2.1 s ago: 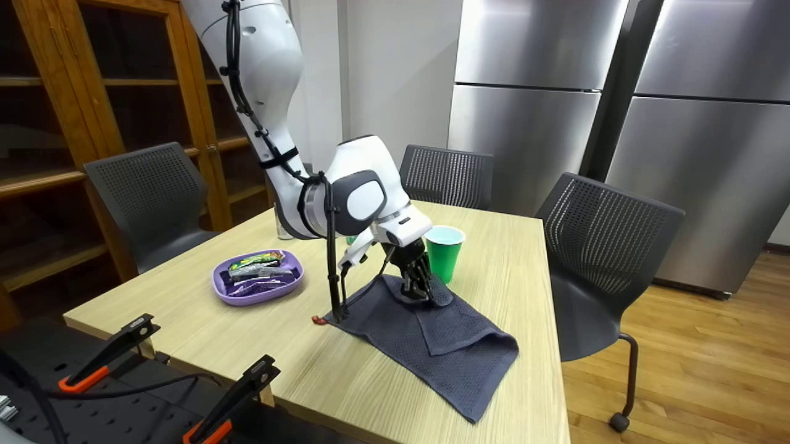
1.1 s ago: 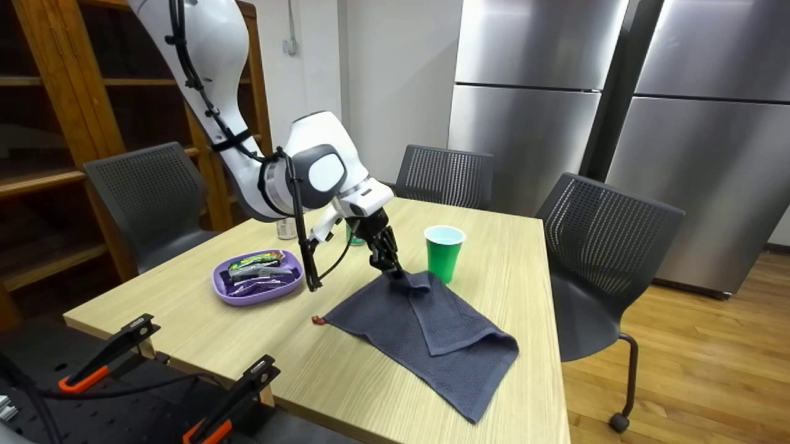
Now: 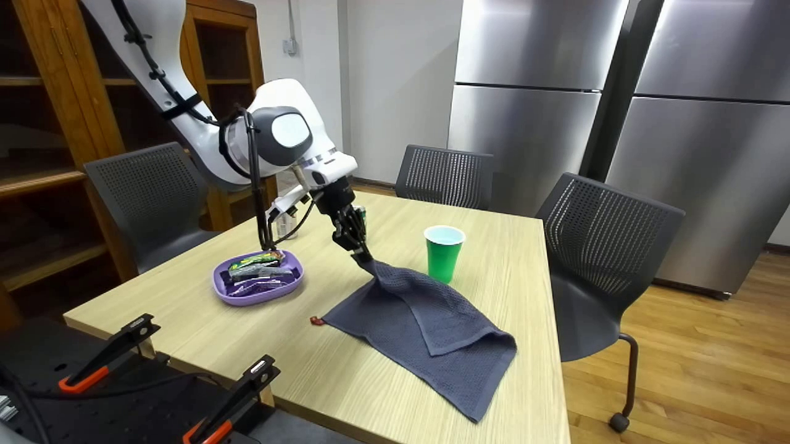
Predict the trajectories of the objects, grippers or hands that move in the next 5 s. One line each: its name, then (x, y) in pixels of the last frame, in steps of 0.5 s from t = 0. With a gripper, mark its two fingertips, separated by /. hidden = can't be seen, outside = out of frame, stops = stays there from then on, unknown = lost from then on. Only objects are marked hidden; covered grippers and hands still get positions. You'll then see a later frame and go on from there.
dark blue-gray towel: (425, 334) (409, 326) (393, 318) (385, 310) (378, 302) (370, 289) (365, 263) (358, 244) (353, 226) (341, 208) (320, 194)
gripper: (365, 261)/(366, 260) (348, 249)/(348, 248) (337, 236)/(337, 235) (336, 221)/(337, 221) (344, 206)/(346, 205) (351, 186)/(352, 186) (356, 162)/(358, 161) (353, 141)/(354, 140) (342, 122)/(343, 121) (332, 96)/(333, 96) (315, 71)/(317, 70)

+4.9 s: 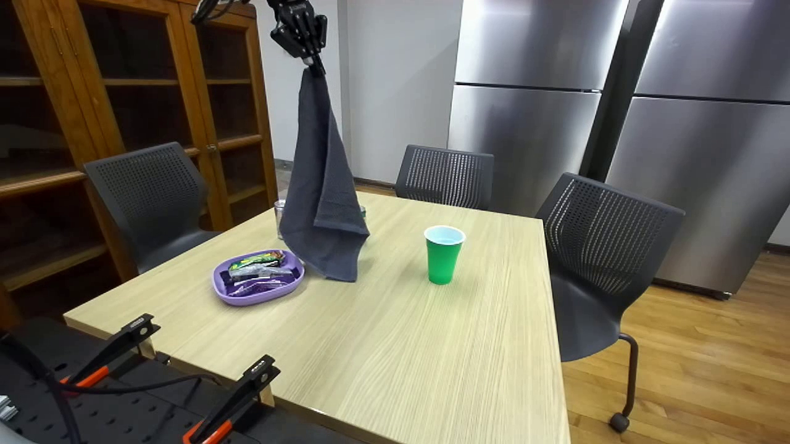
dark blue-gray towel: (322, 194) (313, 195) (304, 195) (295, 199) (293, 206) (294, 209) (292, 211) (289, 216) (288, 221) (288, 223) (284, 226)
gripper: (320, 78)/(321, 77) (311, 62)/(313, 62) (299, 75)/(300, 75) (286, 104)/(288, 103) (288, 116)/(289, 115) (286, 126)/(288, 125) (276, 127)/(277, 127) (268, 137)/(270, 137) (266, 153)/(267, 153) (265, 153)/(267, 153) (253, 164)/(255, 164)

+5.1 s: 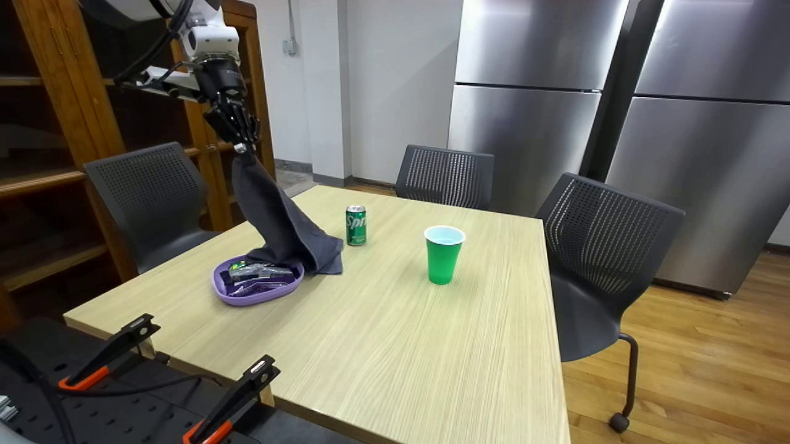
dark blue-gray towel: (284, 227) (279, 227) (276, 232) (272, 238) (268, 246) (266, 253) (264, 259) (264, 264) (264, 270) (262, 274) (261, 279)
gripper: (251, 165)/(252, 165) (238, 163)/(239, 164) (227, 170)/(229, 170) (216, 182)/(218, 182) (207, 203)/(208, 204) (201, 218)/(202, 219) (199, 230)/(200, 230) (195, 246)/(196, 247) (193, 258)/(194, 259) (193, 261)/(196, 264) (190, 248)/(203, 261)

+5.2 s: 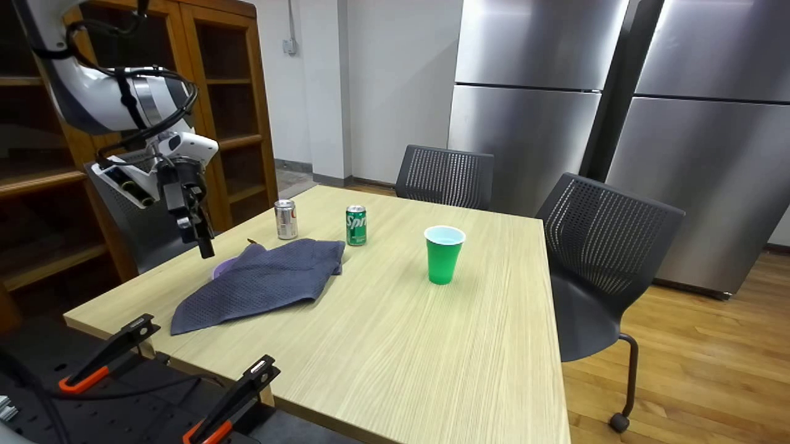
gripper: (191, 242)/(206, 257) (202, 237)/(214, 245) (217, 232)/(225, 237) (225, 233)/(230, 237) (233, 239)/(237, 242) (242, 243)/(244, 247) (249, 245)/(251, 249) (253, 246)/(254, 250) (252, 247)/(254, 251) (255, 249)/(257, 252) (257, 252)/(257, 253)

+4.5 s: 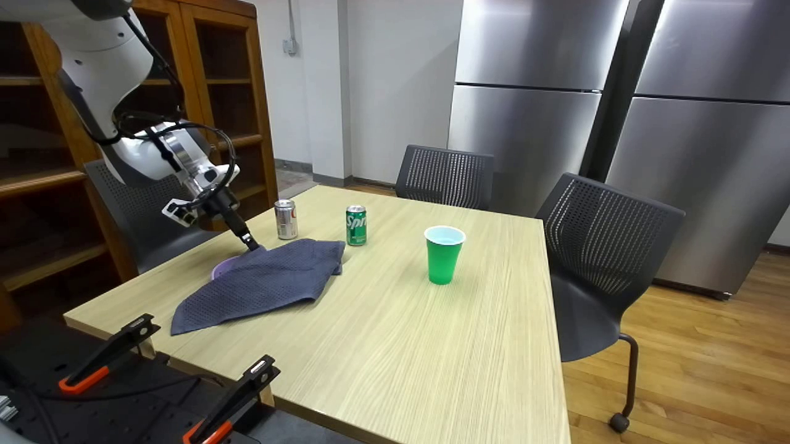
gripper: (255, 248)/(256, 252) (257, 252)/(257, 253) (250, 248)/(250, 248) (237, 239)/(237, 239) (223, 229)/(223, 229) (212, 224)/(212, 224) (205, 225)/(205, 225) (206, 232)/(206, 232) (206, 229)/(205, 231) (203, 211)/(200, 212) (205, 196)/(203, 196)

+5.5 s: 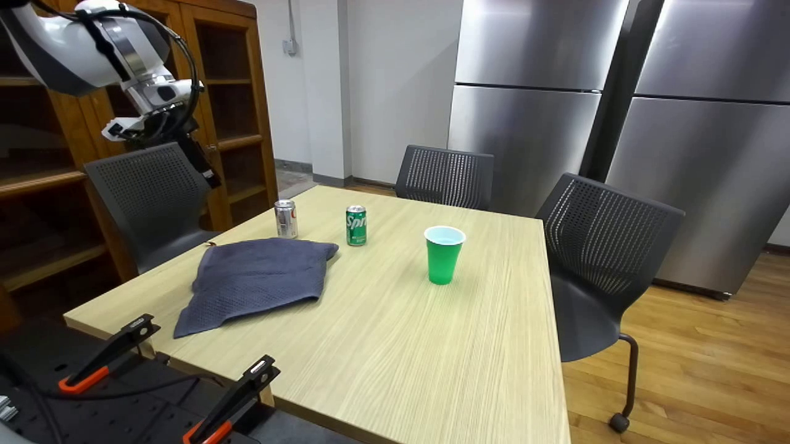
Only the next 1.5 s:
gripper: (218, 186)/(217, 182) (236, 184)/(236, 175) (248, 185)/(248, 173) (248, 185)/(248, 172)

